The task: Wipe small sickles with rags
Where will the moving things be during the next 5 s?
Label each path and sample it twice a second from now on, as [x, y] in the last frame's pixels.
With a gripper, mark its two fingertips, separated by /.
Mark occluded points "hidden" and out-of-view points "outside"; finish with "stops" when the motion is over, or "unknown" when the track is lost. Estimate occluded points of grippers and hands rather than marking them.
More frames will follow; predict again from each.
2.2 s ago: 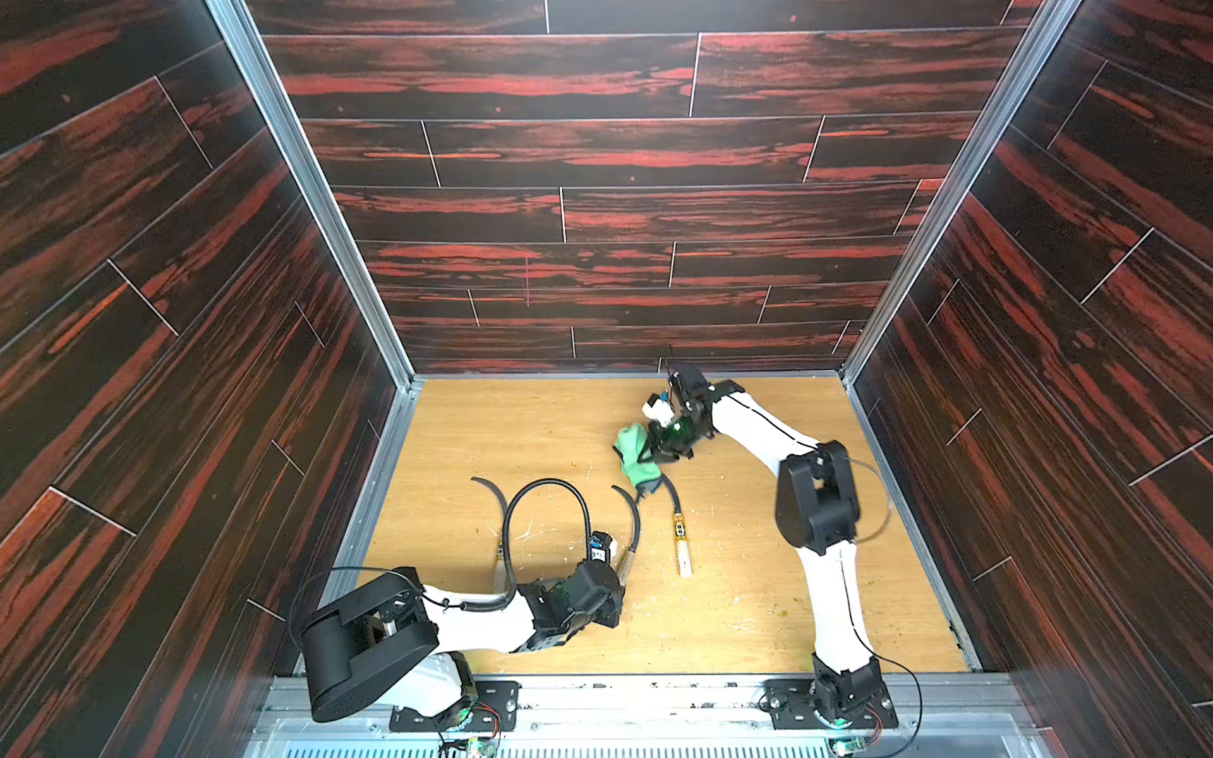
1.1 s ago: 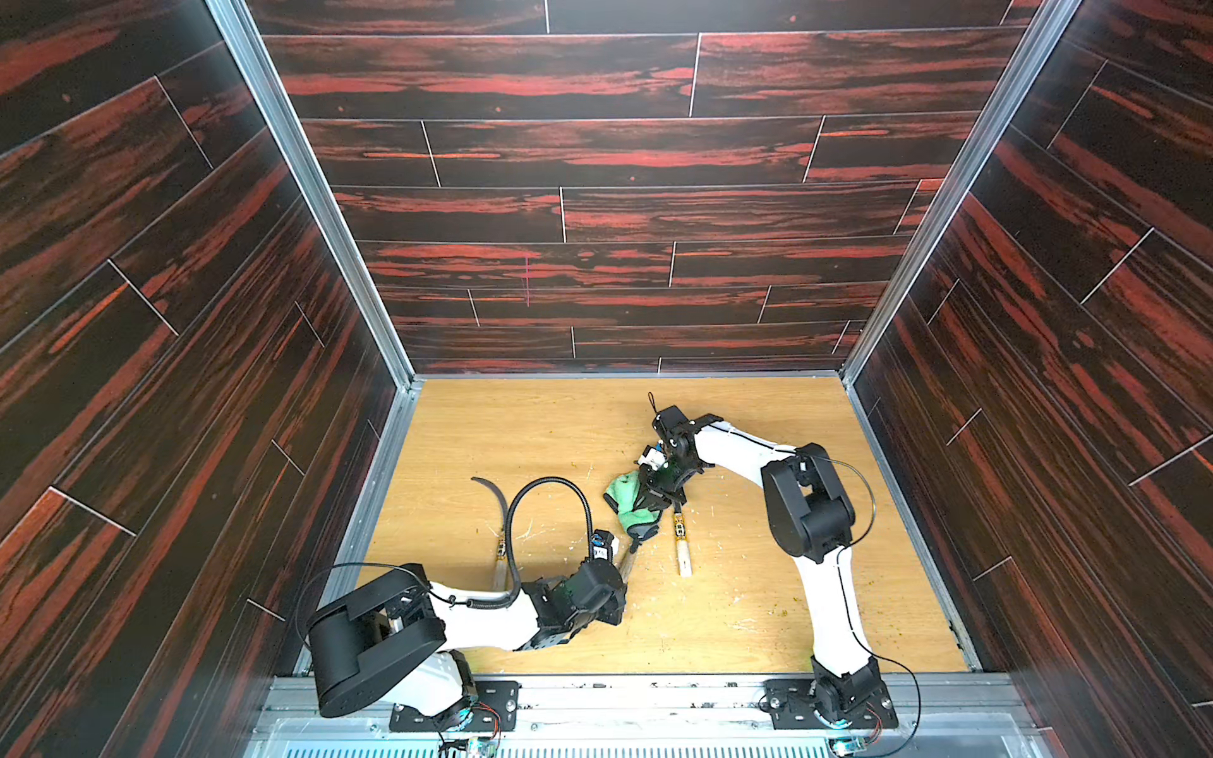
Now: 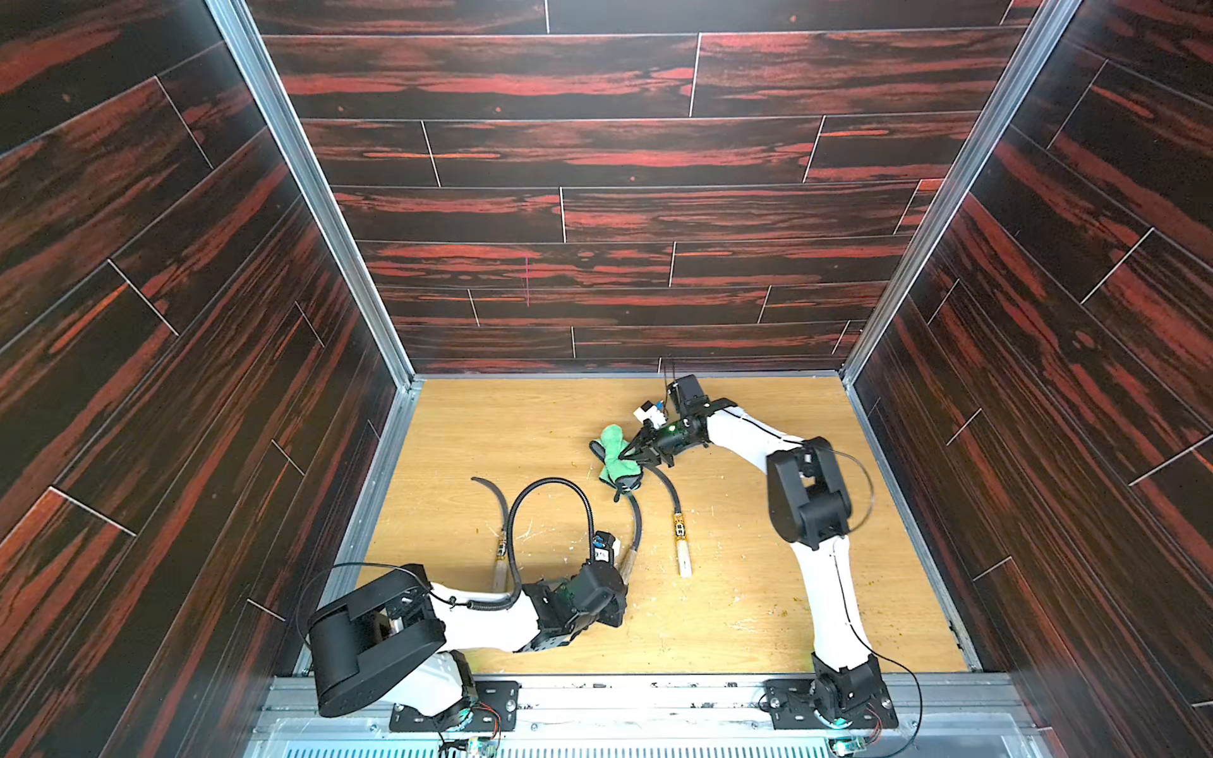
green rag with black trim: [616, 460] [644, 468] [666, 465] [680, 447] [694, 462] [708, 476] [720, 496] [729, 516] [732, 517] stops
robot's right gripper: [620, 457]/[622, 459] [655, 472]/[657, 473] [663, 471]/[665, 472] [690, 431]/[693, 433] [692, 473]/[694, 474] [707, 476]/[710, 477] [722, 503]/[725, 504] [722, 518]/[733, 521] [717, 517]/[742, 524] [725, 508]/[751, 515] [726, 512]/[754, 517]

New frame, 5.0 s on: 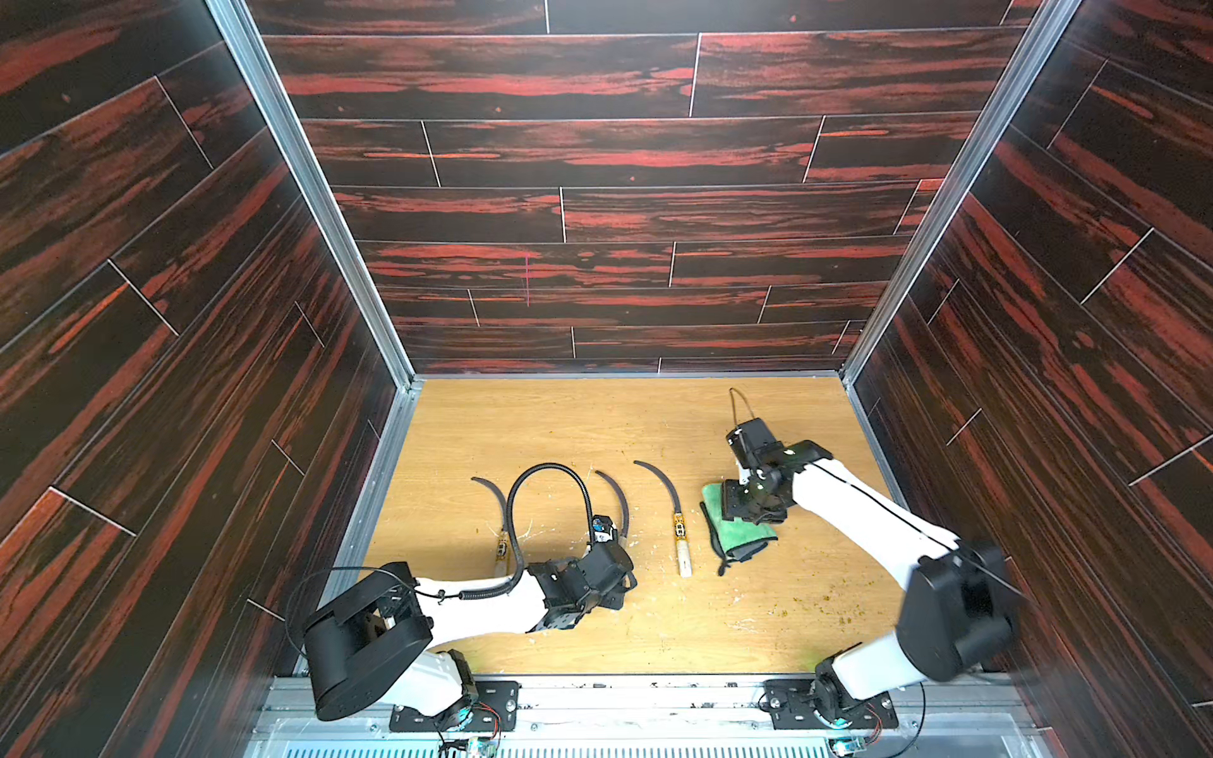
small sickle with pale wooden handle: [618, 525] [614, 523] [610, 508] [612, 502] stops
robot's left gripper: [607, 574]/[617, 575] [604, 572]/[614, 574] [602, 555]/[612, 557] [605, 548]/[614, 549] [611, 544]/[620, 544] [608, 543]/[623, 544] [604, 546]/[626, 547] [605, 543]/[625, 544] stops
robot's right gripper: [726, 512]/[754, 517] [717, 511]/[746, 516] [655, 501]/[674, 509] [622, 519]/[638, 525] [610, 516]/[622, 522] stops

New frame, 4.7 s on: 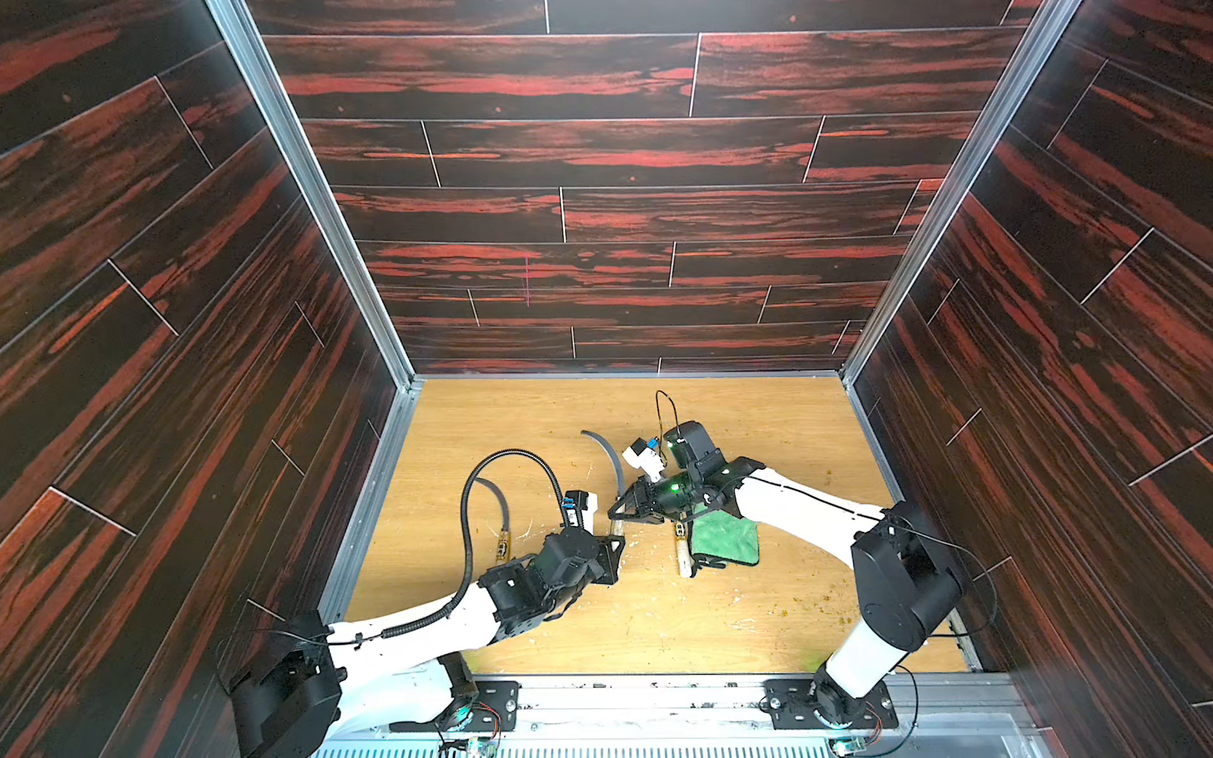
green rag with black trim: [724, 529] [724, 529] [724, 529] [718, 529] [713, 497] [698, 464] [686, 449] [680, 450] [677, 482] [691, 479] [687, 454]
small sickle with pale wooden handle: [614, 496] [604, 497] [599, 500] [606, 497] [627, 484] [652, 468] [664, 462] [655, 452] [643, 438] [641, 439] [655, 453]
robot's left gripper: [612, 539]/[621, 540] [603, 540]/[612, 539] [596, 542]/[606, 542] [601, 533]/[610, 532] [628, 517]/[634, 517] [658, 497]/[661, 496] [669, 490]/[673, 488] [670, 481]/[673, 479] [650, 466]/[653, 463] [647, 462]/[651, 460] [667, 487]/[671, 485]
robot's right gripper: [610, 515]/[614, 518] [621, 498]/[638, 505] [702, 520]/[732, 528] [709, 538]/[739, 546] [721, 518]/[722, 519] [698, 457]/[699, 458] [682, 458]/[683, 459] [669, 459]/[670, 460] [669, 492]/[670, 492] [695, 500]/[696, 501] [675, 455]/[676, 455]

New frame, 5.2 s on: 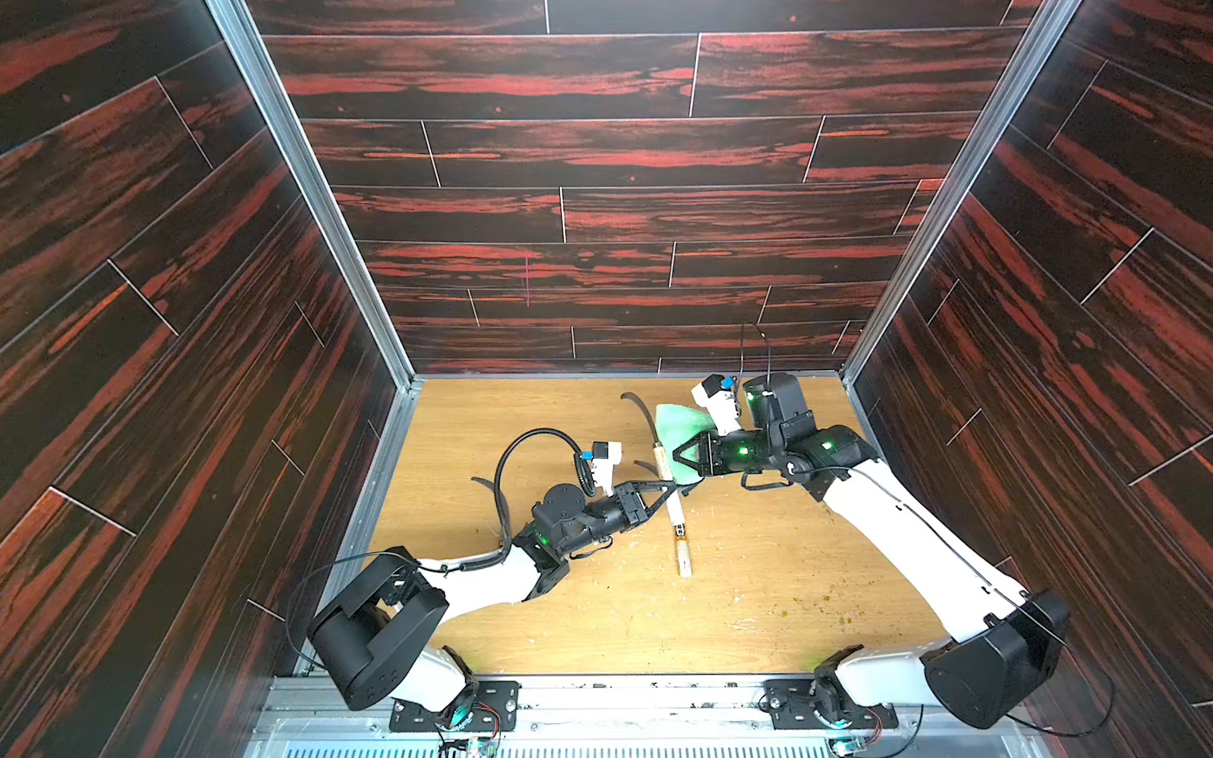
green rag with black trim: [682, 445] [688, 462] [703, 491] [723, 517] [731, 532] stops
small sickle with pale wooden handle: [661, 459] [658, 453] [648, 445] [638, 455] [633, 464] [635, 464] [643, 465] [653, 467] [663, 469] stops
robot's left gripper: [670, 487]/[673, 485] [666, 479]/[670, 476] [653, 470]/[657, 467] [639, 485]/[646, 484] [636, 493]/[642, 491] [636, 494]/[643, 492] [639, 493]/[646, 492] [652, 504]/[658, 503] [667, 507]/[672, 506] stops
robot's right gripper: [674, 455]/[675, 455] [677, 474]/[678, 474] [683, 507]/[685, 508] [726, 527]/[728, 528] [723, 537]/[739, 543] [730, 536]/[757, 546] [739, 526]/[766, 535] [691, 488]/[710, 495] [670, 475]/[683, 480] [664, 480]/[667, 482] [661, 479]/[665, 480]

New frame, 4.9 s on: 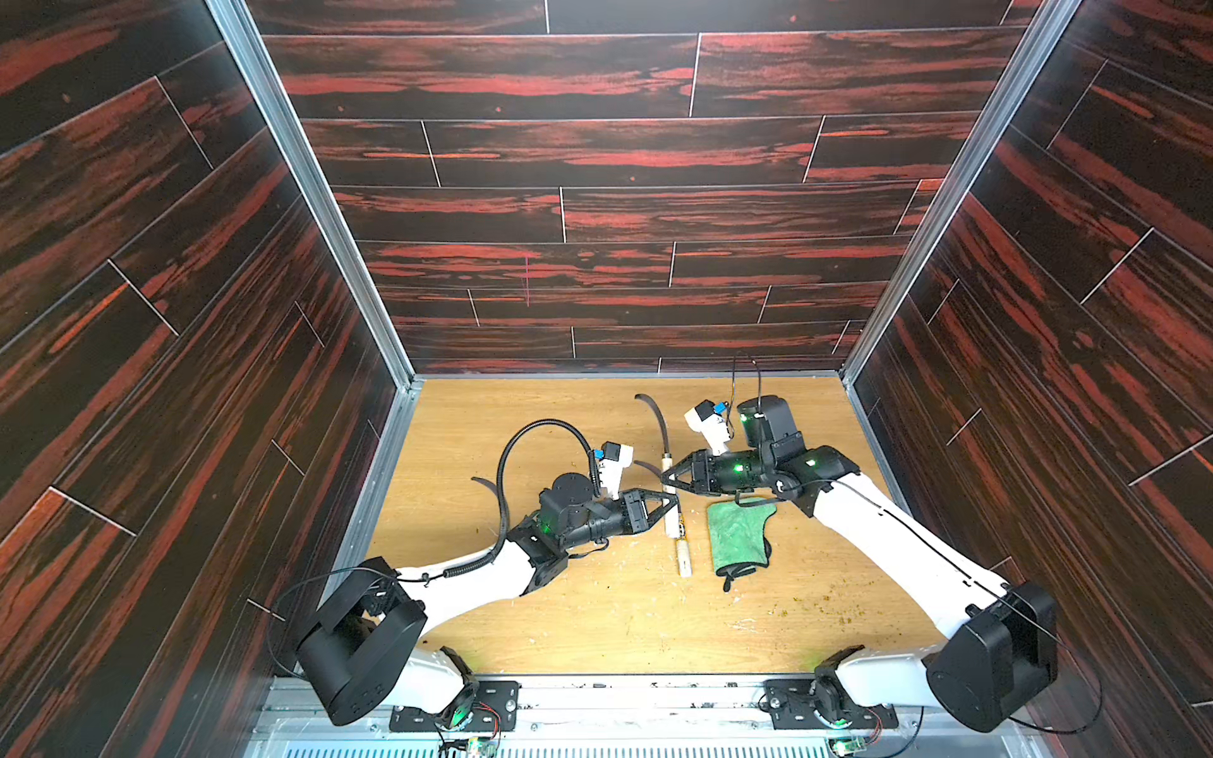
green rag with black trim: [739, 536] [739, 536] [739, 536] [739, 536] [739, 536] [739, 536] [734, 536] [716, 496] [683, 462] [658, 443] [646, 416]
small sickle with pale wooden handle: [667, 466] [652, 464] [652, 468] [650, 472] [640, 482] [632, 491] [634, 494] [638, 490] [641, 487] stops
robot's left gripper: [671, 501]/[676, 500] [671, 502]/[680, 500] [675, 500]/[681, 499] [674, 502]/[679, 501] [658, 515]/[665, 515] [650, 525]/[656, 524] [654, 523]/[659, 523] [666, 521]/[669, 520] [670, 518]/[672, 517] [675, 520]/[677, 518] [684, 510]/[685, 508]
robot's right gripper: [662, 478]/[666, 480] [649, 479]/[654, 481] [647, 481]/[652, 483] [651, 475]/[669, 481] [700, 478]/[726, 486] [726, 532]/[755, 540] [734, 547]/[739, 548] [720, 492]/[723, 493] [679, 469]/[682, 469] [657, 451]/[659, 450] [642, 423]/[645, 423]

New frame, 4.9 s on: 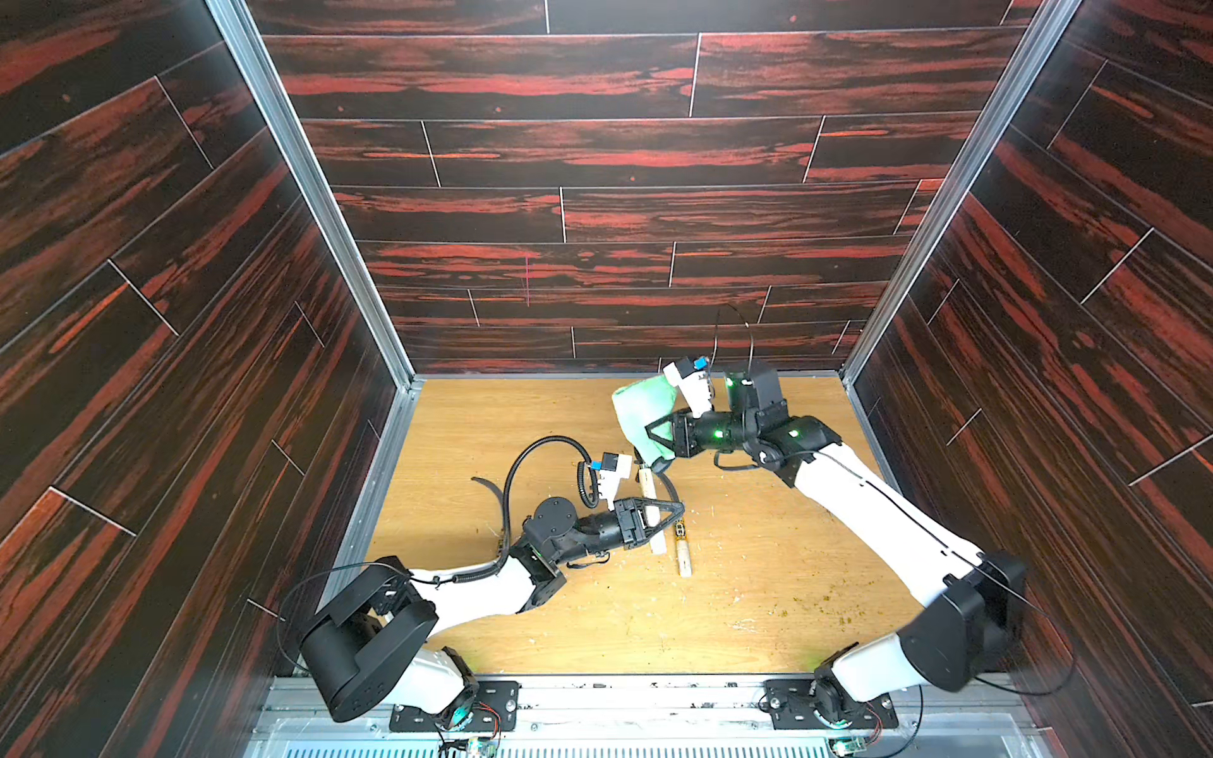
green rag with black trim: [646, 421] [644, 398] [641, 409] [665, 417] [665, 432] [650, 426] [646, 407] [646, 407] [669, 411] [674, 393] [661, 387]
robot's right gripper: [644, 430]/[646, 430] [644, 406]/[647, 406] [636, 416]/[638, 416] [662, 433]/[664, 434] [664, 440]/[666, 440] [644, 437]/[645, 436] [640, 414]/[641, 414] [641, 415]/[642, 415] [671, 410]/[673, 410] [666, 400]/[667, 400] [649, 390]/[651, 390]

